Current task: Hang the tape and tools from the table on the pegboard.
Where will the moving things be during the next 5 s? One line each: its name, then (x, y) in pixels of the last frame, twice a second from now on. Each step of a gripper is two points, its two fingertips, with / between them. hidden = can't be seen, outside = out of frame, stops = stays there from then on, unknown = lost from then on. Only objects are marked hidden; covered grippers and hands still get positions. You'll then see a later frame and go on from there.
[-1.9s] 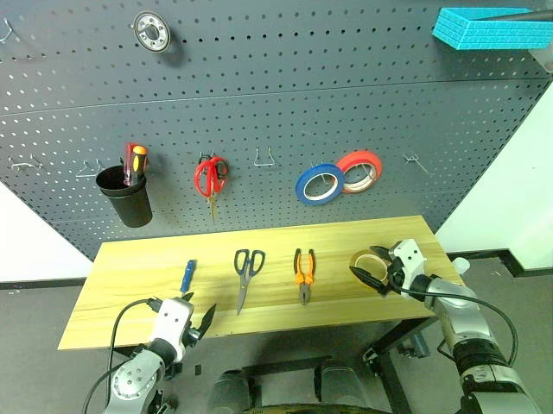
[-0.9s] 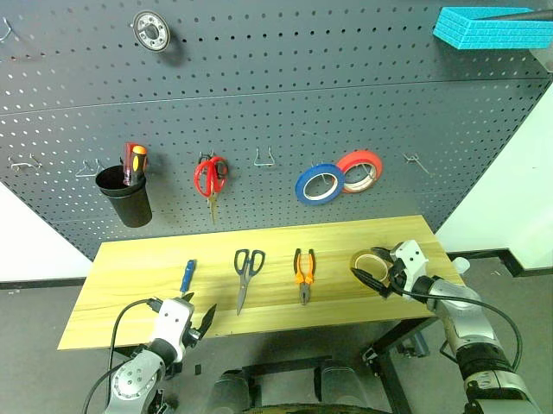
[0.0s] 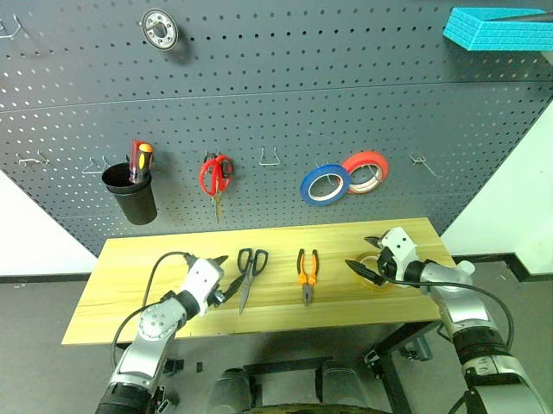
yellow tape roll: (374, 271) (370, 268) (369, 268) (367, 268) (369, 266) (376, 239) (408, 203) (400, 185) (399, 173) (383, 170) (388, 172)
orange and black pliers: (308, 276) (305, 275) (304, 275) (302, 275) (298, 275) (299, 275) (297, 274) (293, 274) stops
left gripper: (228, 256)/(245, 273) (261, 264)/(275, 285) (267, 261)/(280, 284) (270, 259)/(283, 283) (271, 259)/(284, 281) (262, 248)/(277, 268) (266, 229)/(284, 250) (292, 221)/(309, 246) (299, 214)/(317, 238) (264, 213)/(284, 233) (219, 228)/(239, 244)
right gripper: (345, 260)/(364, 238) (350, 270)/(366, 250) (352, 284)/(362, 259) (354, 291)/(360, 265) (359, 281)/(361, 273) (374, 253)/(378, 248) (400, 224)/(403, 217) (393, 206)/(396, 199) (387, 206)/(390, 189) (347, 254)/(349, 230) (296, 273)/(308, 250)

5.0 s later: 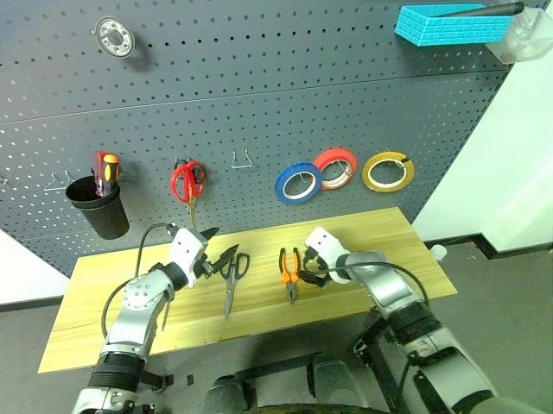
yellow tape roll: (388, 172) (385, 171) (382, 169) (380, 167) (380, 168) stops
left gripper: (219, 228)/(239, 244) (188, 230)/(208, 245) (184, 231)/(204, 246) (184, 251)/(202, 267) (184, 267)/(200, 284) (185, 275)/(200, 293) (186, 283)/(200, 303) stops
right gripper: (296, 273)/(308, 250) (273, 269)/(271, 244) (274, 272)/(265, 247) (274, 270)/(264, 245) (271, 268)/(260, 244) (273, 271)/(261, 247) (274, 274)/(262, 251) (276, 276)/(262, 254) (276, 278)/(261, 258) (275, 280)/(259, 261) (273, 280)/(258, 261)

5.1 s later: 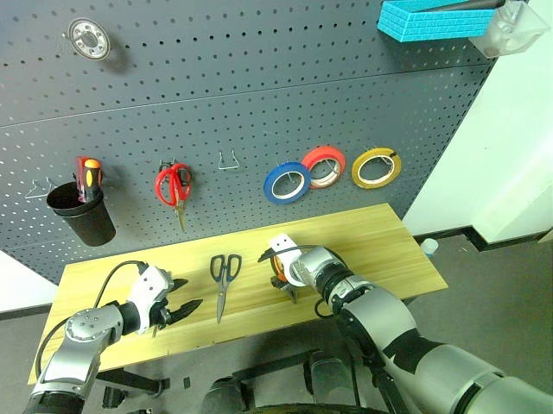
orange and black pliers: (285, 273) (287, 272) (290, 271) (290, 271) (289, 271) (288, 271) (287, 271) (282, 269) (282, 258) (282, 247) (273, 228)
left gripper: (188, 280)/(203, 299) (190, 279)/(205, 298) (191, 278)/(206, 297) (191, 278)/(206, 297) (193, 278)/(208, 297) (194, 280)/(208, 299) (195, 282)/(209, 301) (196, 284)/(211, 303) (199, 283)/(214, 302) (201, 282)/(216, 302) (199, 277)/(215, 296)
right gripper: (273, 280)/(257, 261) (274, 278)/(258, 259) (272, 275)/(256, 258) (268, 274)/(253, 256) (279, 286)/(265, 265) (280, 283)/(266, 265) (281, 281)/(267, 264) (280, 280)/(272, 270) (281, 271)/(278, 263) (281, 263)/(284, 255) (275, 246)/(281, 238)

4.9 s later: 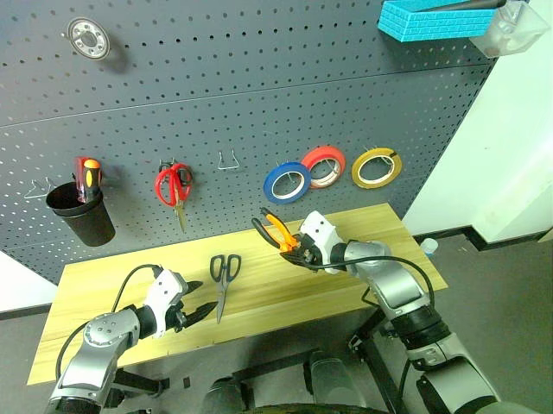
yellow tape roll: (377, 168) (377, 168) (377, 168) (379, 168) (389, 171) (400, 174) (405, 175) (406, 175) (408, 171) (408, 168) (412, 168)
orange and black pliers: (280, 236) (248, 194) (215, 151) (204, 113) (200, 109) (208, 102) (224, 102) (231, 102) (242, 103) (246, 103) (242, 105)
left gripper: (203, 282)/(218, 302) (182, 255)/(203, 270) (161, 227)/(188, 239) (149, 225)/(179, 233) (141, 228)/(172, 236) (132, 238)/(165, 245) (134, 238)/(169, 247) (144, 229)/(178, 237) (156, 220)/(190, 230) (163, 215)/(195, 226) (159, 220)/(192, 230)
right gripper: (281, 254)/(287, 247) (252, 213)/(259, 204) (223, 173)/(231, 162) (209, 141)/(219, 133) (203, 138)/(214, 131) (210, 132)/(221, 125) (223, 131)/(234, 124) (230, 131)/(241, 124) (241, 131)/(252, 124) (245, 131)/(255, 125) (241, 133)/(251, 127)

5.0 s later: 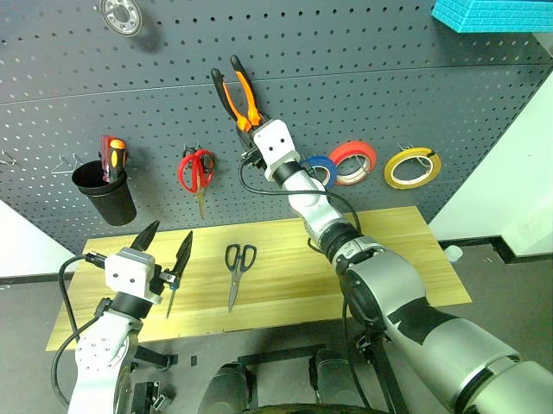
orange and black pliers: (242, 105) (240, 105) (238, 110) (242, 106) (245, 109) (245, 110) (245, 112) (233, 137) (230, 143) stops
right gripper: (241, 133)/(251, 127) (240, 134)/(250, 127) (238, 137)/(248, 130) (241, 133)/(251, 126) (243, 134)/(254, 127) (244, 135)/(254, 128) (242, 136)/(257, 127) (236, 154)/(264, 130) (234, 158)/(264, 131) (232, 159)/(262, 130) (227, 152)/(255, 121)

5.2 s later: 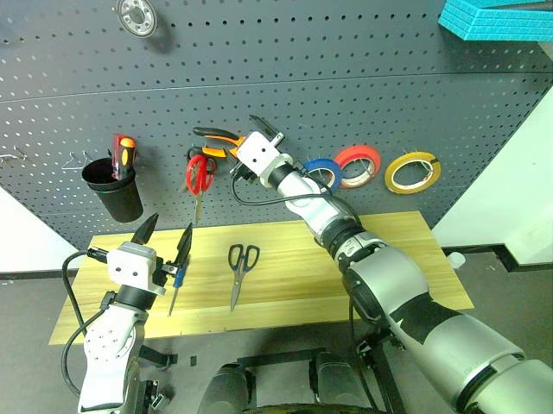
orange and black pliers: (230, 145) (230, 145) (230, 145) (231, 144) (233, 142) (239, 136) (238, 124) (236, 121) (234, 123) stops
left gripper: (157, 213)/(192, 223) (156, 212)/(189, 221) (157, 209)/(191, 218) (158, 208)/(191, 217) (158, 206)/(191, 215) stops
right gripper: (224, 148)/(250, 115) (213, 143)/(235, 106) (212, 155)/(227, 119) (217, 147)/(228, 123) (226, 133)/(232, 123) (237, 124)/(242, 116) (241, 110)/(247, 102) (241, 109)/(247, 101) (241, 113)/(247, 105) (243, 118)/(249, 112) (244, 117)/(250, 111)

